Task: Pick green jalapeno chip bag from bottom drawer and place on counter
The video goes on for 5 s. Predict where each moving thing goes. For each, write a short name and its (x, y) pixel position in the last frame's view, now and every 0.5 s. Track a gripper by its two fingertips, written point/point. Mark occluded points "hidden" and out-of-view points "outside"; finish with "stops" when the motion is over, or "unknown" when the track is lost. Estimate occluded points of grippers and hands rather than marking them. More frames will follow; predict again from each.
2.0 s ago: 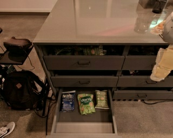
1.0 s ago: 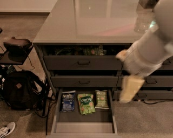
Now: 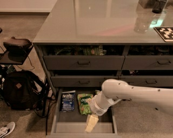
robot gripper: (87, 131)/(87, 101) (88, 130)/(89, 104) (89, 128)/(91, 106) (90, 127)/(92, 109) (89, 128)/(91, 109) (91, 124)/(95, 106) (92, 118)/(95, 101) (93, 113)/(99, 98) (95, 110)/(100, 97) (96, 108)/(101, 96) (96, 107)/(102, 95)

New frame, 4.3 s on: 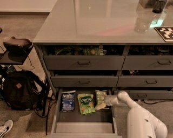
green jalapeno chip bag: (102, 99) (102, 99) (102, 99) (102, 99) (102, 99) (101, 99) (100, 99) (100, 99) (99, 99) (103, 98) (105, 98)
robot gripper: (96, 109)/(101, 96) (96, 108)/(102, 96) (96, 106)/(102, 95) (96, 106)/(102, 95) (95, 108)/(101, 97) (95, 108)/(100, 97) (96, 106)/(100, 98) (97, 104)/(100, 98) (97, 103)/(99, 98) (101, 99)/(103, 96) (105, 98)/(107, 95)

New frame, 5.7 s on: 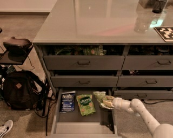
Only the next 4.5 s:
green jalapeno chip bag: (103, 100) (102, 104) (101, 108) (103, 104) (106, 97) (109, 90) (112, 84) (112, 80) (112, 76) (113, 72)
robot gripper: (103, 101)/(105, 97) (103, 106)/(104, 101) (103, 111)/(104, 105) (106, 107)/(107, 101) (108, 101)/(110, 94) (111, 94)/(113, 87) (114, 87)/(116, 80) (115, 84)/(117, 76) (115, 81)/(118, 73) (115, 76)/(119, 67)

